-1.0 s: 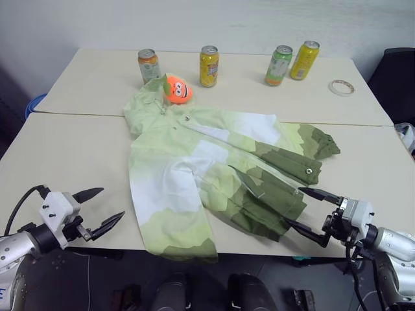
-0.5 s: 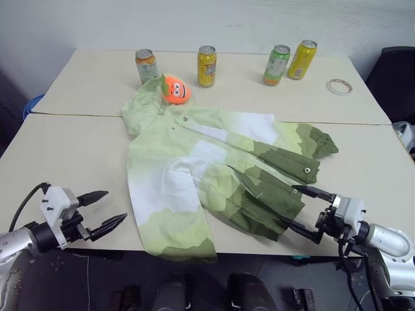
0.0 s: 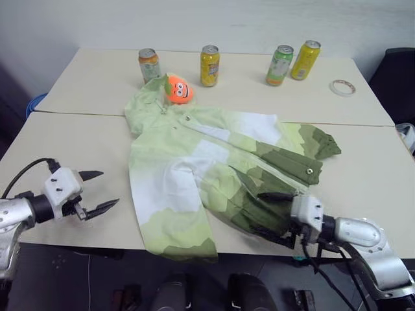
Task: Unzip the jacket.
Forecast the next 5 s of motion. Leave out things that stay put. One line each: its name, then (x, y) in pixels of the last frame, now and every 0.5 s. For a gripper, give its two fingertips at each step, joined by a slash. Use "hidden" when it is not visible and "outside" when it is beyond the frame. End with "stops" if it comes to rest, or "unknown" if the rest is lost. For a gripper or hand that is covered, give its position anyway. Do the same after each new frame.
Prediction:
green and white hooded jacket: (217, 166) (217, 166) (220, 172) (217, 196) (215, 200) (219, 200) (219, 200) (219, 200) (219, 200) (214, 200) (214, 200)
orange plush toy: (179, 89) (180, 90) (175, 107) (152, 155) (150, 154) (158, 153) (176, 155) (194, 186) (181, 186) (166, 188) (187, 172)
left gripper: (104, 173)/(119, 199) (144, 143)/(149, 170) (156, 181)/(156, 185) (153, 248)/(153, 260) (131, 221)/(138, 244) (145, 142)/(160, 158) (180, 149)/(187, 155) (197, 181)/(200, 191) (169, 175)/(172, 200) (163, 178)/(165, 201) (160, 179)/(164, 201)
right gripper: (257, 195)/(250, 227) (250, 199)/(243, 222) (265, 203)/(263, 211) (305, 224)/(301, 234) (304, 205)/(294, 233) (280, 168)/(268, 198) (281, 163)/(264, 191) (258, 166)/(245, 194) (204, 168)/(200, 198) (176, 176)/(175, 195) (198, 168)/(198, 171)

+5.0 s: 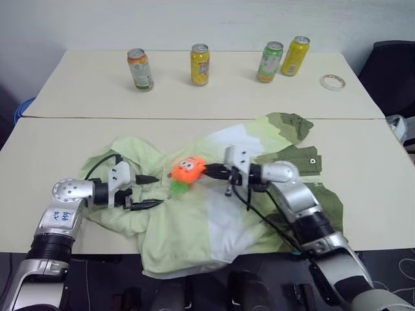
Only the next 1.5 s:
orange plush toy: (187, 172) (280, 161) (385, 146) (396, 134)
right gripper: (198, 168)/(198, 171) (290, 162)/(289, 165) (394, 148)/(393, 151) (403, 136)/(403, 139)

